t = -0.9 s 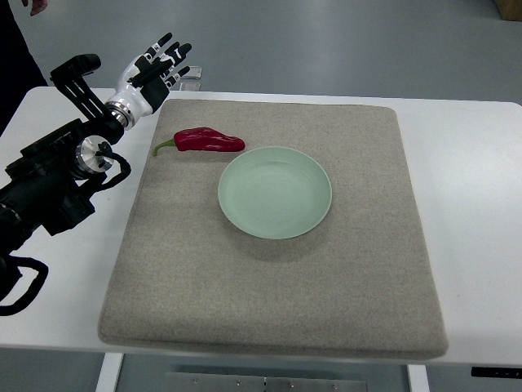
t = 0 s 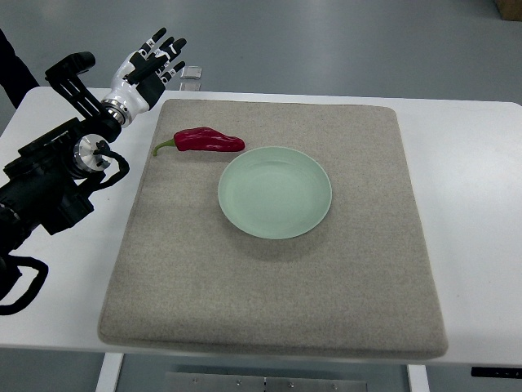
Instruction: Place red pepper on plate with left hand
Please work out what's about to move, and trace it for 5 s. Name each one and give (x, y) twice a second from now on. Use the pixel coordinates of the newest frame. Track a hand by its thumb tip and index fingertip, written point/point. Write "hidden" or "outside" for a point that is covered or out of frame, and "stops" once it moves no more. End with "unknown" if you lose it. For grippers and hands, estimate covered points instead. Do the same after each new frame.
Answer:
red pepper: (204, 140) (204, 140) (204, 140) (204, 140) (204, 140) (204, 140) (204, 140) (205, 141) (203, 146) (200, 148) (220, 148)
black and white robot hand: (184, 41)/(165, 29) (201, 58)/(181, 36) (208, 86)/(200, 53) (216, 113)/(220, 69) (212, 143)/(228, 92) (205, 156)/(233, 108) (199, 163)/(228, 120) (197, 168)/(225, 130) (199, 159)/(219, 137) (200, 155)/(216, 140) (219, 155)/(235, 139)

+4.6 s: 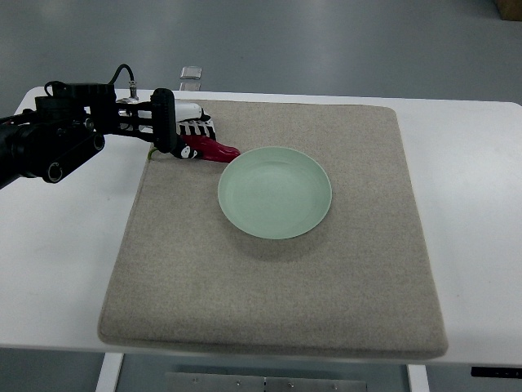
red pepper: (200, 148) (224, 148) (249, 147) (265, 152) (270, 164) (275, 176) (277, 181) stops
black and white robot hand: (201, 155)/(215, 140) (223, 155)/(239, 139) (246, 155)/(263, 139) (260, 160)/(280, 142) (263, 173)/(288, 149) (265, 186)/(296, 156) (242, 167)/(271, 131) (205, 127)/(222, 77) (184, 70)/(169, 16) (173, 37)/(145, 7) (171, 27)/(147, 10)

